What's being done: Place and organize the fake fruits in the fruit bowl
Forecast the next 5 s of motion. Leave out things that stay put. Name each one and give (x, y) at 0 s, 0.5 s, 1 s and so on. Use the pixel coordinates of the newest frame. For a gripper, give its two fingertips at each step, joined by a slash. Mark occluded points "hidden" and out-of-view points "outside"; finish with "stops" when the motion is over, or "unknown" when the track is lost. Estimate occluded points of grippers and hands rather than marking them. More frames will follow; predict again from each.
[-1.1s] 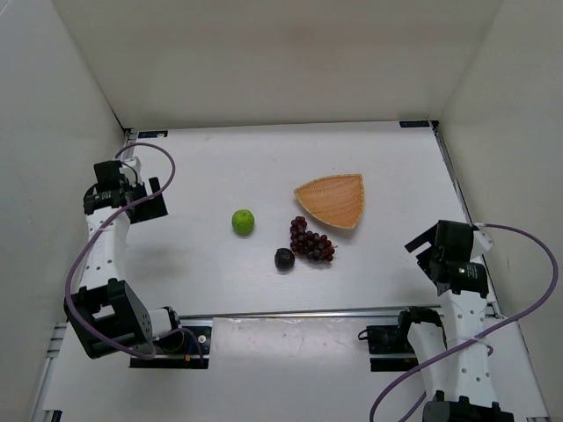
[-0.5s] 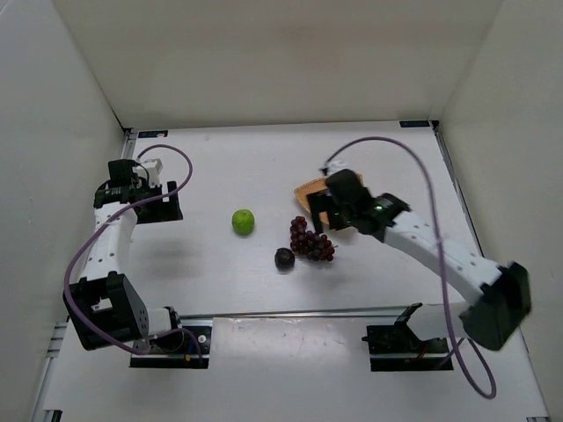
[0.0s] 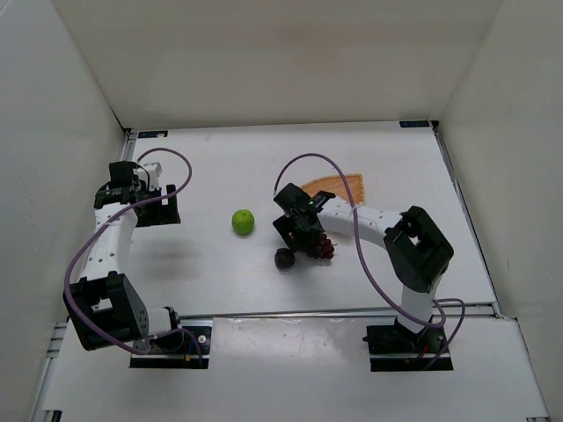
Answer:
bunch of dark red grapes: (311, 241) (324, 226) (353, 192) (340, 193) (336, 193) stops
dark round plum: (284, 258) (284, 259) (282, 261) (282, 261) (282, 261) hidden hidden hidden (311, 187) stops
robot's left gripper: (151, 223)/(179, 220) (151, 224)/(179, 221) (162, 225)/(190, 226) (230, 222)/(248, 245) (274, 252)/(282, 278) (282, 246)/(288, 262) (313, 194)/(321, 210) (302, 188)/(314, 207) (297, 160)/(317, 181) (156, 155)/(187, 161) (139, 204)/(169, 204)
robot's right gripper: (296, 247)/(316, 233) (300, 231)/(301, 230) (353, 177)/(355, 177) (338, 173)/(363, 184) (356, 183)/(383, 197) (363, 196)/(390, 211) (373, 204)/(400, 221) (389, 200)/(414, 219) (373, 202)/(403, 215) (249, 191)/(277, 186) (233, 221)/(252, 217)

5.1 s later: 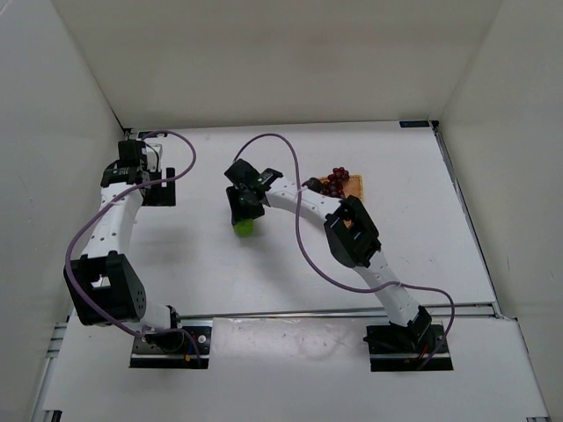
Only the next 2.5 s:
green lime: (243, 222) (298, 206) (359, 189) (356, 186) stops
robot's right gripper: (236, 222)/(249, 219) (311, 172)/(332, 177) (355, 185)/(372, 194) (348, 175)/(373, 187) (435, 181)/(461, 206) (420, 235)/(445, 260)

